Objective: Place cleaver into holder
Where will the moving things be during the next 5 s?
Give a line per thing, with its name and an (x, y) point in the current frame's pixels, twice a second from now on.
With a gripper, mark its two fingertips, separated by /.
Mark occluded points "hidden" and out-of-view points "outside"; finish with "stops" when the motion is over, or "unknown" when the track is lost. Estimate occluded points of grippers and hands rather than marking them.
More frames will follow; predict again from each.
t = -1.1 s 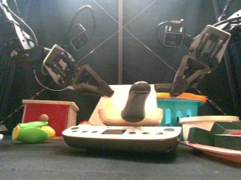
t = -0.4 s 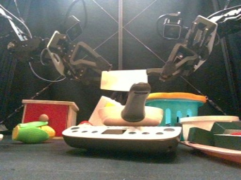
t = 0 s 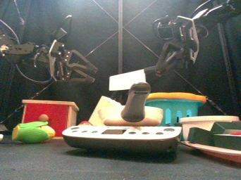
white cleaver with black handle: (133, 79) (131, 73) (131, 78) (131, 84) (131, 87) (131, 89) (132, 91) (133, 92) (132, 91) (130, 91) (128, 90)
wooden knife block: (106, 117) (106, 117) (106, 117) (107, 117) (108, 117) (109, 117) (111, 116) stops
left gripper: (97, 70)/(94, 80) (96, 85)/(92, 93) (96, 88)/(92, 96) (97, 89)/(93, 98) (101, 93)/(97, 102) (105, 97)/(100, 106) (108, 98)/(103, 108) stops
right gripper: (157, 74)/(160, 70) (152, 67)/(156, 63) (152, 71)/(155, 69) (152, 77)/(155, 74) (152, 79)/(155, 76) (152, 80)/(155, 77) (154, 81)/(157, 77) (157, 82)/(159, 77) (155, 80)/(157, 75) (152, 78)/(155, 75) (148, 76)/(151, 73)

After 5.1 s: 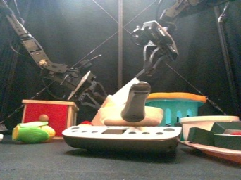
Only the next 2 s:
white cleaver with black handle: (127, 90) (125, 92) (123, 93) (120, 97) (115, 106)
right gripper: (147, 75)/(150, 73) (142, 74)/(145, 73) (137, 74)/(140, 74) (127, 80)/(130, 80) (121, 84)/(128, 86)

